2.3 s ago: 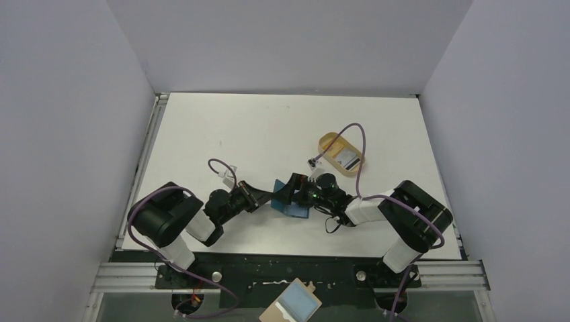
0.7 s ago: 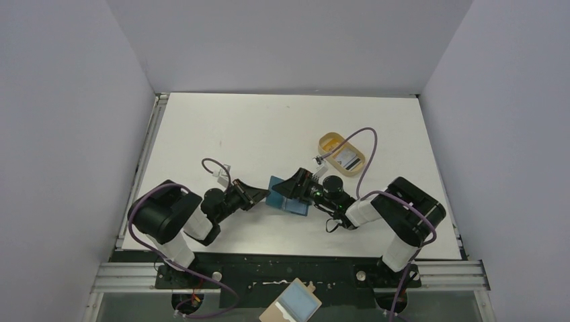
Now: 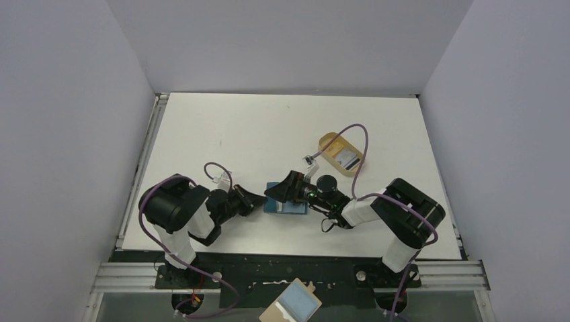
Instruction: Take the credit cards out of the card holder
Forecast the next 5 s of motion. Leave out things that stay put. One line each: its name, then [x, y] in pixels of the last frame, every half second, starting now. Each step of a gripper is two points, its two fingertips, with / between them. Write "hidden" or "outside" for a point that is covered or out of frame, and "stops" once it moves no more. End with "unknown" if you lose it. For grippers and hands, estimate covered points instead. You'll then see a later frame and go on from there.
robot's right gripper: [264, 193]/[275, 194] [262, 199]/[276, 200] [257, 196]/[270, 198] [258, 196]/[271, 199] [262, 198]/[273, 200] [270, 201]/[275, 202] [276, 203]/[279, 203] [280, 203]/[281, 203] [282, 201]/[285, 203] stops

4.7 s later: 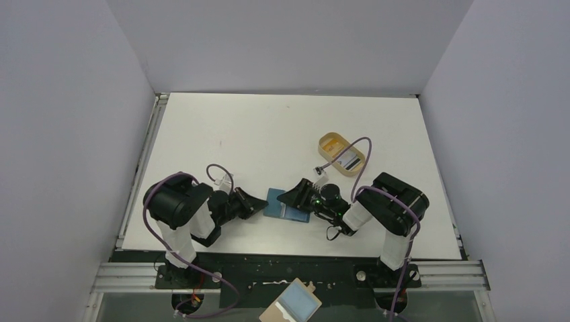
blue card holder: [288, 205] [289, 204] [290, 202] [287, 199] [284, 194] [283, 191] [282, 188] [282, 192] [283, 196] stops
robot's left gripper: [267, 202]/[267, 202] [269, 200]/[269, 200] [269, 200]/[269, 200] [268, 198]/[268, 198] [265, 195]/[265, 195] [265, 195]/[265, 195] [263, 193]/[263, 193] [263, 193]/[263, 193] [263, 193]/[263, 193] [259, 189]/[259, 189] [261, 194]/[261, 194]
robot's right gripper: [278, 198]/[284, 201] [285, 198]/[293, 201] [276, 196]/[284, 199] [276, 194]/[283, 197] [273, 188]/[279, 192] [270, 190]/[278, 193] [271, 183]/[274, 185] [271, 189]/[276, 190] [268, 192]/[276, 195] [266, 184]/[269, 189] [267, 194]/[272, 197]

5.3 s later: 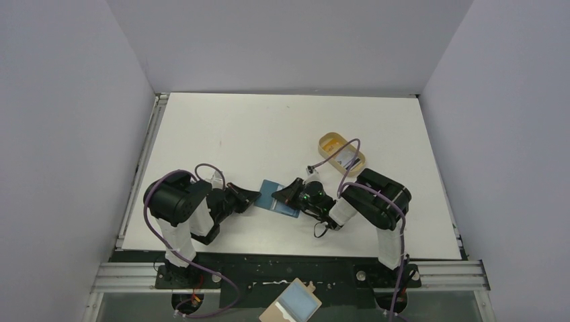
blue card holder: [279, 198] [282, 203] [286, 212] stops
silver credit card with black stripe: [286, 202] [289, 206] [290, 214] [289, 213] [289, 211] [289, 211] stops
robot's right gripper: [271, 197]/[271, 197] [276, 200]/[276, 200] [281, 212]/[281, 212] [288, 214]/[288, 214] [277, 204]/[286, 210] [279, 206]/[292, 211] [281, 208]/[294, 213] [284, 217]/[299, 219] [282, 210]/[301, 212] [287, 208]/[308, 208] [289, 206]/[310, 204]

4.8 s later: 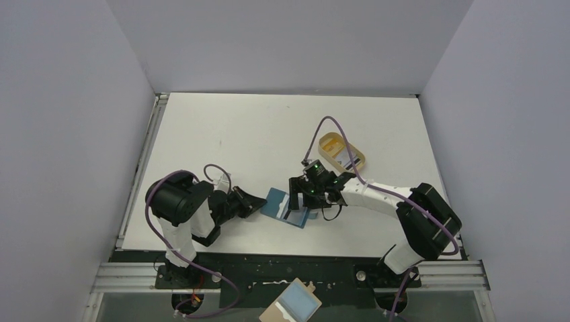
robot's right gripper: [289, 209]/[309, 208] [282, 192]/[306, 189] [290, 202]/[312, 200] [291, 203]/[311, 199] [292, 202]/[309, 195] [292, 208]/[310, 200] [284, 214]/[301, 200] [293, 207]/[312, 195] [293, 207]/[311, 197] [295, 206]/[307, 202] [301, 206]/[304, 205]

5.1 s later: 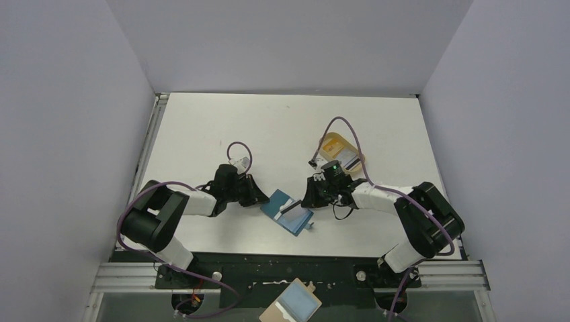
blue card holder: [287, 213] [286, 213] [286, 213] [284, 213] [282, 213] [282, 212] [281, 213] [280, 212] [275, 198] [258, 167] [249, 150]
silver credit card with black stripe: [293, 210] [299, 206] [307, 192] [317, 162] [345, 147] [358, 149] [354, 158] stops
robot's left gripper: [268, 199]/[268, 199] [268, 199]/[268, 199] [267, 199]/[267, 199] [266, 199]/[266, 199] [264, 200]/[264, 200] [266, 195]/[266, 195] [265, 197]/[265, 197] [264, 198]/[264, 198] [259, 185]/[259, 185] [240, 159]/[240, 159] [234, 135]/[236, 133]
robot's right gripper: [302, 206]/[303, 206] [314, 201]/[314, 201] [310, 190]/[310, 190] [320, 158]/[320, 158] [354, 139]/[354, 139] [366, 145]/[366, 145] [359, 149]/[360, 150] [356, 152]/[364, 154] [342, 138]/[360, 138] [326, 148]/[343, 146] [308, 154]/[325, 151]

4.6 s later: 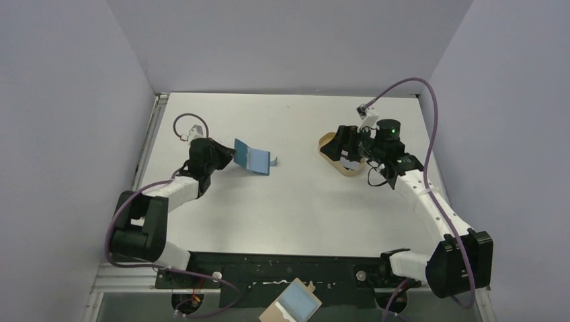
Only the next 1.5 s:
robot's left gripper: [235, 150]/[235, 150] [233, 133]/[235, 130] [202, 142]/[218, 127] [187, 145]/[208, 134]
robot's right gripper: [321, 149]/[338, 147] [307, 151]/[325, 148] [304, 150]/[324, 146] [315, 146]/[338, 145]

